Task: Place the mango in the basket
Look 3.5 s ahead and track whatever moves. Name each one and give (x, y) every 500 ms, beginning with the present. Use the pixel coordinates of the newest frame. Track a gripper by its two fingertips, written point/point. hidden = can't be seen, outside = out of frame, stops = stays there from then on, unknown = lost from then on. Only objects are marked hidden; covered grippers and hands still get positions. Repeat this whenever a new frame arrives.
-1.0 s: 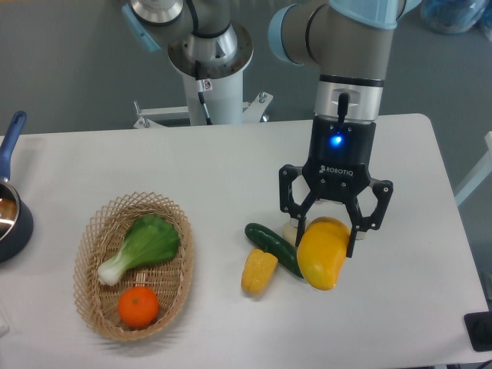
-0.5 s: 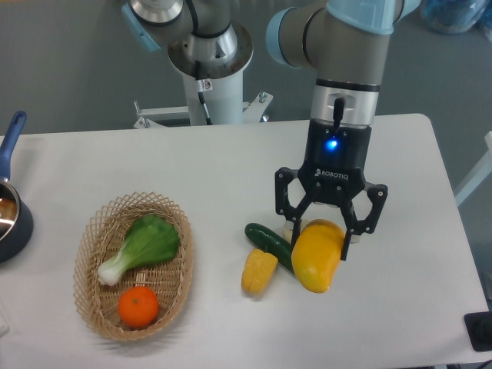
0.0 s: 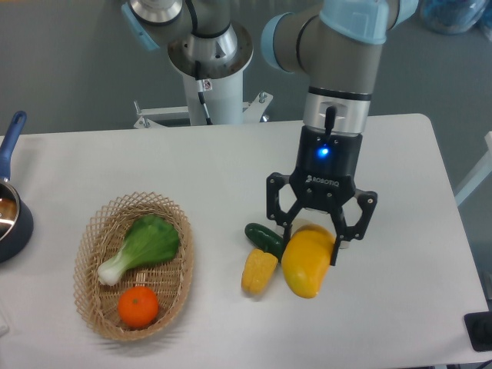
yellow mango: (308, 261) (242, 271) (166, 257) (119, 245) (107, 240) (107, 237) (111, 236) (111, 236)
gripper: (327, 262)/(301, 257) (264, 273)/(242, 267) (192, 262)/(177, 252) (144, 253)/(133, 242) (122, 246)/(110, 235) (125, 248)/(109, 233) (134, 257)/(103, 231) (195, 256)/(150, 237)

